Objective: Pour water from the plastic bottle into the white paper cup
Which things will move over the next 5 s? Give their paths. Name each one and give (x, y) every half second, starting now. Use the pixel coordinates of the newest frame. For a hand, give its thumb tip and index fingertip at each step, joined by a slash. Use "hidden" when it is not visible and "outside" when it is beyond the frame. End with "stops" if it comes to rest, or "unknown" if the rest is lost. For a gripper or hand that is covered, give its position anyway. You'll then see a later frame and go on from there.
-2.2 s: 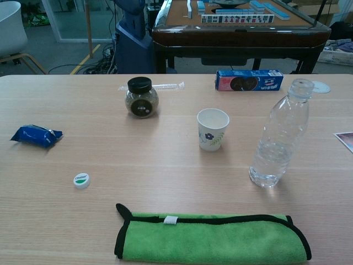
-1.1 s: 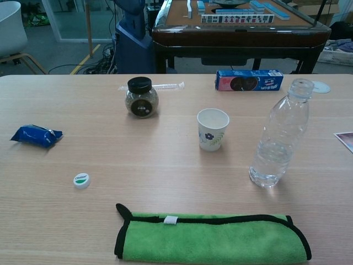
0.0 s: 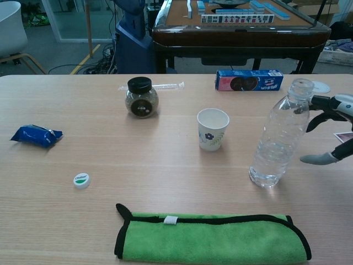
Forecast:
clear plastic water bottle: (280, 134) (279, 134) (275, 135) (271, 136) (273, 133) (276, 129) (295, 104) (317, 84) (302, 87) (282, 89) (269, 92)
five-fingered robot hand: (301, 159)/(280, 106) (282, 167)/(262, 117) (271, 170)/(252, 119) (264, 170)/(246, 124) (263, 167)/(250, 125) (263, 162)/(257, 123) (284, 139)/(278, 99) (308, 116)/(301, 77) (300, 114)/(291, 80) (283, 113)/(272, 83) (275, 113)/(263, 84)

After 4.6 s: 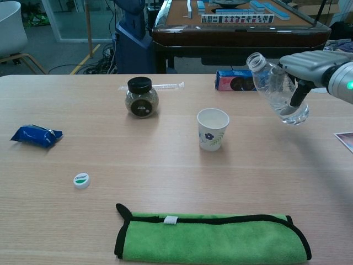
clear plastic water bottle: (278, 89) (267, 92) (267, 93) (266, 94) (267, 98) (266, 100) (264, 98) (262, 96) (260, 100) (257, 103) (257, 95)
five-fingered robot hand: (281, 113)/(269, 83) (274, 113)/(261, 84) (277, 112)/(261, 84) (279, 112)/(261, 85) (281, 114)/(262, 89) (283, 114)/(261, 91) (285, 111)/(260, 90) (285, 108)/(259, 88) (277, 116)/(256, 91) (265, 123)/(251, 94) (257, 120)/(248, 88)

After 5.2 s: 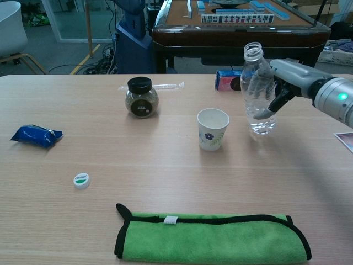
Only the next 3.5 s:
clear plastic water bottle: (259, 89) (272, 93) (272, 99) stops
five-fingered robot hand: (254, 118)/(249, 84) (261, 120)/(259, 88) (258, 124)/(259, 93) (261, 124)/(258, 89) (280, 121)/(274, 79) (305, 120)/(297, 68) outside outside

